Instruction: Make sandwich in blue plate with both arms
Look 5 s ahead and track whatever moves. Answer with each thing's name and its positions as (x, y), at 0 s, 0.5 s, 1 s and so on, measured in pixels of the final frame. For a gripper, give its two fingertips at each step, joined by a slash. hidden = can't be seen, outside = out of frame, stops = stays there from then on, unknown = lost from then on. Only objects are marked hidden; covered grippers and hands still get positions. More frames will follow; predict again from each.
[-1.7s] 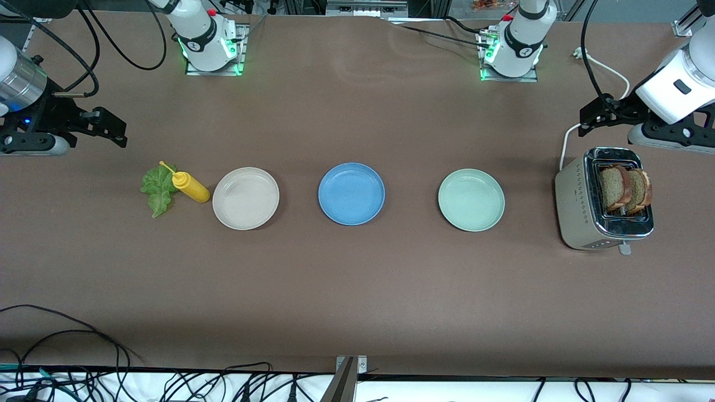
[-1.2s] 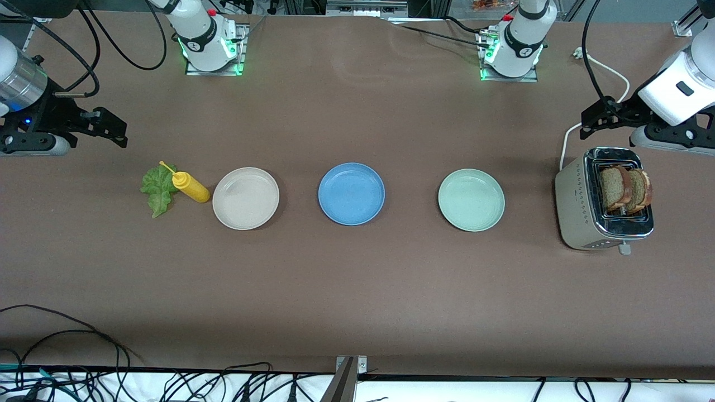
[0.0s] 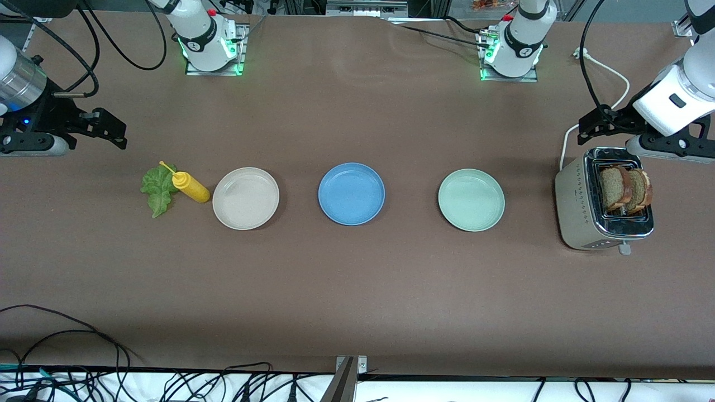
robot's left gripper: (581, 140)/(625, 146) (581, 140)/(625, 146) (581, 140)/(625, 146) (584, 142)/(628, 147) (586, 143)/(631, 148) (588, 144)/(632, 149) (606, 162)/(650, 168) (610, 181)/(652, 185) (611, 194)/(652, 200) stops

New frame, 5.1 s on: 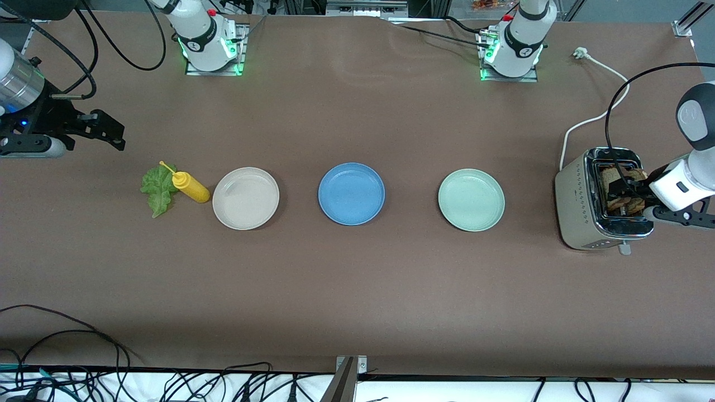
bread slice: (611, 189) (611, 189) (611, 189) (613, 190) (622, 192) (641, 195) (634, 190) (598, 187) (527, 184) (454, 173) (402, 164)
robot's left gripper: (610, 197)/(645, 203) (608, 197)/(628, 201) (618, 198)/(623, 199) (620, 198)/(624, 199) (635, 205)/(639, 206) (661, 202)/(665, 202) (673, 191)/(677, 192) (619, 192)/(623, 193) (536, 192)/(539, 193) (461, 177)/(464, 178) (408, 170)/(411, 171)

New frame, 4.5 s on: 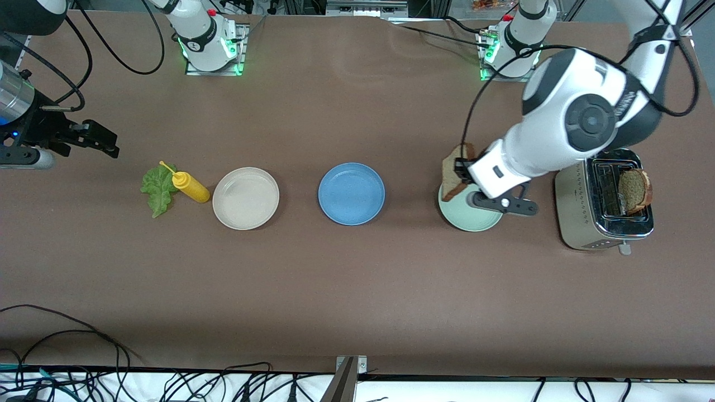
bread slice: (457, 173) (405, 164) (371, 173) (354, 185) (351, 191) (353, 189) (353, 188) (355, 189) (358, 192) stops
robot's left gripper: (464, 178)/(468, 179) (410, 170)/(413, 171) (377, 177)/(380, 178) (359, 190)/(362, 191) (358, 197)/(361, 198) (357, 194)/(360, 195) (357, 192)/(360, 192) (352, 191)/(367, 193) (352, 191)/(381, 195) (370, 188)/(402, 193) (408, 186)/(443, 188)

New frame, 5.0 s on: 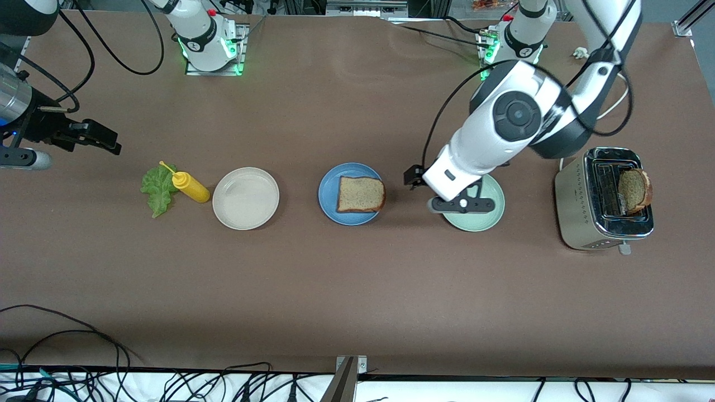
green lettuce leaf: (160, 188) (160, 188) (160, 188) (160, 188) (160, 188) (160, 188) (160, 188) (160, 188) (160, 188) (151, 189) (140, 191)
robot's left gripper: (411, 185)/(447, 187) (472, 172)/(513, 174) (530, 155)/(574, 159) (568, 138)/(615, 144) (580, 136)/(626, 143) (585, 132)/(631, 139) (587, 122)/(632, 128) stops
robot's right gripper: (74, 148)/(116, 151) (78, 149)/(118, 152) (76, 153)/(115, 156) (64, 153)/(100, 157) (73, 163)/(107, 165) (102, 164)/(132, 166) (120, 168)/(148, 170) (126, 172)/(154, 174) (133, 183)/(160, 184) (141, 187)/(158, 187) (141, 191)/(143, 191)

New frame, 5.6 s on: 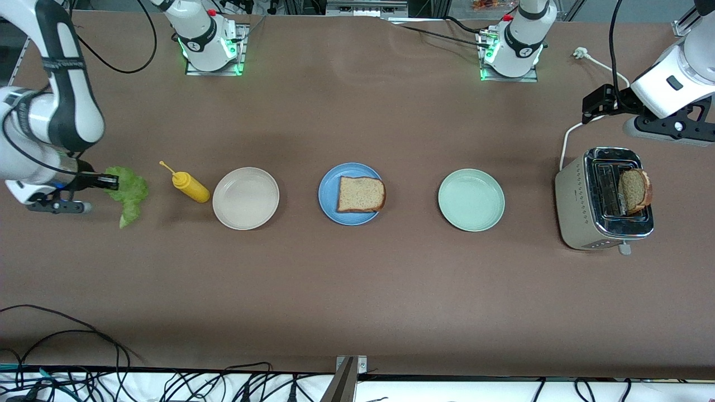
green lettuce leaf: (127, 193) (134, 186) (141, 179) (153, 175) (173, 177) (218, 172) (301, 177) (345, 183) (360, 183) (357, 181) (353, 188)
robot's right gripper: (112, 186)/(114, 186) (83, 171)/(85, 171) (99, 161)/(101, 162) (146, 164)/(149, 165) (161, 166)/(163, 167) (211, 159)/(213, 161) (295, 165)/(297, 167) (344, 174)/(345, 175) (358, 173)/(359, 174) (355, 170)/(356, 171) (350, 182)/(351, 183)

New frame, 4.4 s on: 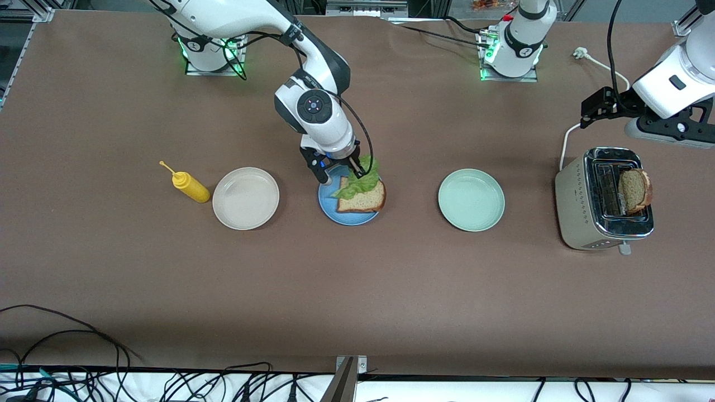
green lettuce leaf: (357, 180) (354, 186) (351, 193) stops
robot's right gripper: (356, 168)/(357, 170) (350, 179)/(351, 181) (350, 183)/(351, 184) (347, 181)/(353, 192) (342, 173)/(357, 199) (333, 173)/(349, 201) (267, 200)/(276, 235) (209, 198)/(218, 234) (144, 187)/(159, 222) (94, 160)/(117, 187) (113, 165)/(135, 186)

